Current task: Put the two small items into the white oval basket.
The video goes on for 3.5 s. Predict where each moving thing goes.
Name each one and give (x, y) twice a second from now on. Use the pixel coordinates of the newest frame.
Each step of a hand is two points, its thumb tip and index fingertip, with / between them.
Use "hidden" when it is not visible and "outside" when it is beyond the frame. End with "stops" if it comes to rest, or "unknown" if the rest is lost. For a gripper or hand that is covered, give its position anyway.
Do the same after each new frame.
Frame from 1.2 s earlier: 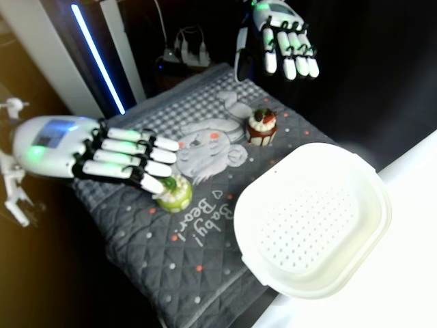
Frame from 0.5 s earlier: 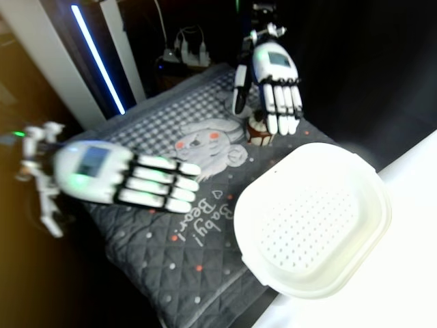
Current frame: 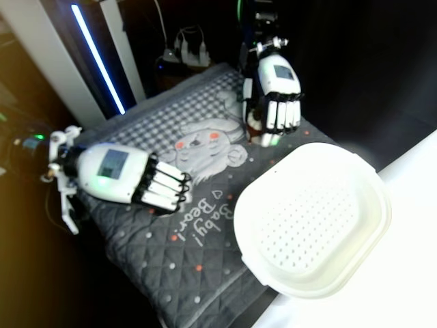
green toy cake: hidden hidden (231, 184) (267, 206) (304, 217) (339, 232) (336, 224) (334, 216)
chocolate toy cupcake: (262, 127) (280, 132) (298, 138) (318, 172) (340, 185) (347, 191) (349, 189) (350, 188)
left robot hand: (163, 182)/(187, 182) (196, 176)/(228, 173) (229, 170)/(268, 164) (266, 183)/(301, 181) (250, 146)/(297, 145) (159, 86)/(224, 61) (119, 87)/(182, 61) (80, 89)/(140, 61)
right robot hand: (247, 129)/(265, 144) (264, 139)/(290, 147) (281, 148)/(315, 150) (284, 160)/(330, 185) (266, 122)/(345, 144) (262, 64)/(329, 39) (254, 51)/(316, 22) (247, 38)/(303, 4)

